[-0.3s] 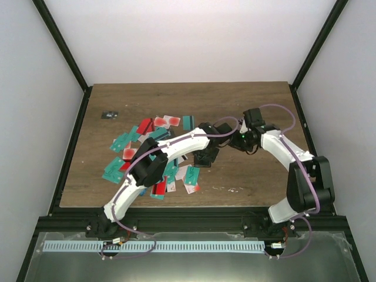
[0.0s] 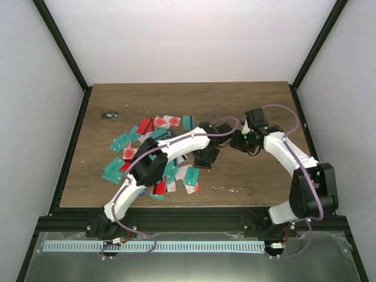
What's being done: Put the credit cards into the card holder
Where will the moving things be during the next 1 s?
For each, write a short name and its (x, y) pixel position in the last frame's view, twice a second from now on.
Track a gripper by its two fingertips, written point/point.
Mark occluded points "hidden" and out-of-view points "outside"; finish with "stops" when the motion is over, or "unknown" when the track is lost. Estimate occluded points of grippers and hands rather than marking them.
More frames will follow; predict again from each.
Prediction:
robot's left gripper: (201, 158)/(203, 159) (199, 146)/(206, 148) (143, 113)/(165, 110)
robot's right gripper: (231, 144)/(234, 146) (228, 129)/(239, 133) (235, 113)/(256, 118)

